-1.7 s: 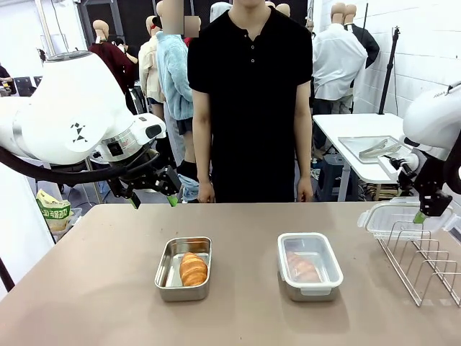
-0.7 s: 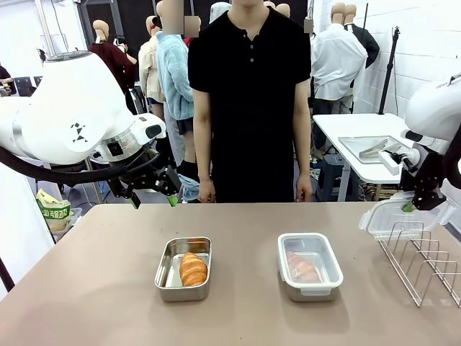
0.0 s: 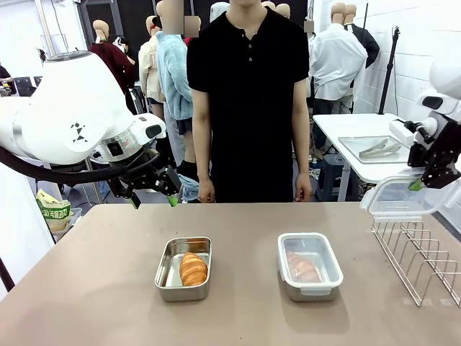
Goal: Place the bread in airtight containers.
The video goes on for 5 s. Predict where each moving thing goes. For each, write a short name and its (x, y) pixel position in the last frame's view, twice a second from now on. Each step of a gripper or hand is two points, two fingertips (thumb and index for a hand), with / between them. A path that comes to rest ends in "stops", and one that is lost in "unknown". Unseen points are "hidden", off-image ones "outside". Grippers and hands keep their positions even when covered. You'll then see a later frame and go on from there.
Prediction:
clear plastic lid with white clips: (409, 196) (391, 163) (346, 129) (318, 114) (303, 112) stops
hand on the left: (213, 202)/(208, 208) (213, 202)/(208, 208) (213, 202)/(208, 208) (213, 202)/(208, 208) (214, 202)/(209, 208) (225, 187)/(223, 195) (254, 149)/(259, 163) (280, 127)/(287, 133) stops
hand on the right: (297, 200)/(303, 204) (297, 200)/(303, 204) (296, 200)/(302, 204) (296, 200)/(302, 205) (296, 200)/(302, 205) (303, 178)/(311, 187) (318, 123)/(331, 143) (311, 110)/(328, 109) stops
robot's right gripper: (411, 189)/(413, 192) (405, 161)/(407, 164) (352, 115)/(355, 118) (317, 105)/(319, 107) (312, 105)/(314, 108) (312, 105)/(314, 108) (312, 105)/(314, 108) (312, 105)/(314, 108) (312, 105)/(314, 108) (312, 105)/(314, 108) (309, 100)/(316, 108)

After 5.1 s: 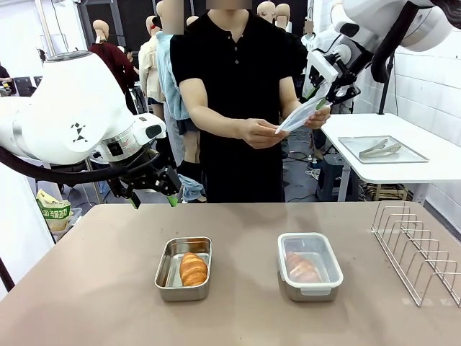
clear plastic lid with white clips: (303, 112) (304, 111) (304, 110) (301, 111) (291, 112) (255, 161) (219, 210) (184, 259) stops
hand on the left: (279, 128)/(285, 135) (277, 128)/(282, 134) (274, 128)/(279, 134) (272, 129)/(277, 135) (264, 131)/(269, 136) (231, 173)/(229, 180) (199, 215)/(189, 224) (166, 257)/(149, 268) (165, 257)/(150, 269) stops
hand on the right: (312, 110)/(328, 110) (310, 110)/(326, 111) (308, 110)/(325, 111) (306, 110)/(320, 111) (297, 107)/(300, 112) (267, 155)/(274, 163) (237, 204)/(248, 214) (207, 252)/(223, 265) (205, 254)/(219, 271) (203, 255)/(215, 277) (202, 256)/(213, 280)
robot's right gripper: (308, 98)/(317, 108) (306, 89)/(326, 112) stops

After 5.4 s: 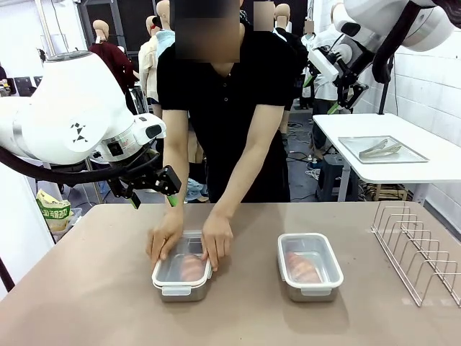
clear plastic lid with white clips: (182, 262) (181, 262) (183, 263) (181, 262) (186, 262) (187, 262) (187, 261) (187, 261) (187, 261) (188, 258) (197, 246)
stainless steel container: (182, 269) (181, 269) (183, 269) (182, 268) (186, 268) (187, 268) (187, 267) (187, 267) (187, 267) (188, 265) (196, 253)
golden croissant: (192, 270) (191, 270) (192, 270) (192, 269) (195, 269) (196, 269) (197, 268) (196, 268) (196, 268) (197, 266) (204, 253)
hand on the left: (163, 258)/(153, 265) (171, 247)/(145, 256) (175, 253)/(153, 263) (174, 254)/(153, 264) (173, 249)/(158, 263) (175, 248)/(166, 260) (192, 231)/(189, 251) (193, 231)/(189, 251) (193, 232)/(190, 252) (192, 233)/(189, 252) (186, 236)/(174, 248)
hand on the right: (204, 259)/(215, 270) (202, 259)/(212, 273) (170, 274)/(176, 293) (161, 278)/(166, 298) (170, 281)/(175, 297) (174, 281)/(177, 296) (195, 272)/(185, 290) (207, 270)/(188, 287) (209, 263)/(205, 281) (211, 254)/(219, 273) (216, 241)/(227, 255)

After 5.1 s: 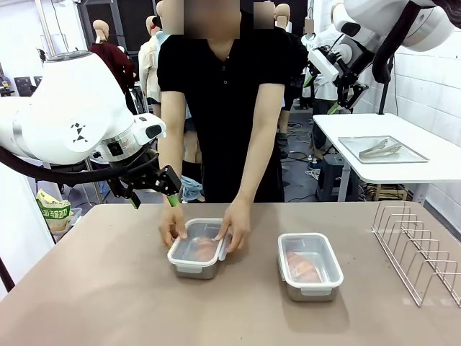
hand on the left: (184, 237)/(171, 247) (188, 234)/(171, 241) (186, 234)/(174, 243) (197, 225)/(186, 240) (210, 213)/(200, 236) (207, 215)/(207, 232) (208, 215)/(208, 231) (208, 214)/(208, 229) (201, 221)/(194, 235) (188, 232)/(170, 241) (186, 232)/(166, 238)
hand on the right: (217, 239)/(229, 252) (220, 235)/(238, 247) (221, 236)/(232, 252) (221, 235)/(230, 252) (222, 234)/(229, 250) (222, 234)/(230, 249) (222, 233)/(230, 250) (222, 232)/(233, 247) (222, 231)/(234, 244) (198, 245)/(210, 260) (176, 257)/(186, 274)

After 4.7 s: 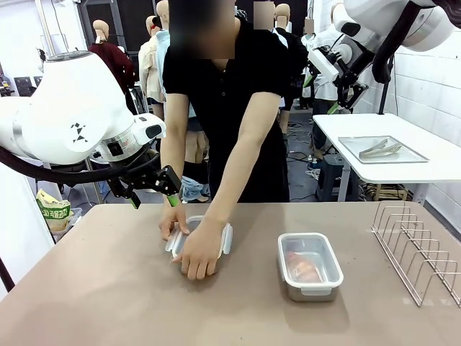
hand on the left: (187, 233)/(166, 239) (186, 232)/(166, 238) (185, 233)/(167, 238) (184, 235)/(167, 239) (191, 227)/(174, 236) (202, 215)/(184, 230) (203, 206)/(187, 220) (196, 199)/(185, 209) (191, 199)/(184, 205) (198, 202)/(193, 208) (204, 203)/(199, 209)
hand on the right: (173, 261)/(184, 273) (178, 255)/(187, 274) (195, 248)/(206, 263) (212, 240)/(224, 252) (212, 239)/(223, 252) (203, 242)/(210, 258) (222, 228)/(227, 241) (260, 203)/(265, 209) (277, 185)/(280, 188) (276, 194)/(280, 199) (277, 202)/(282, 208)

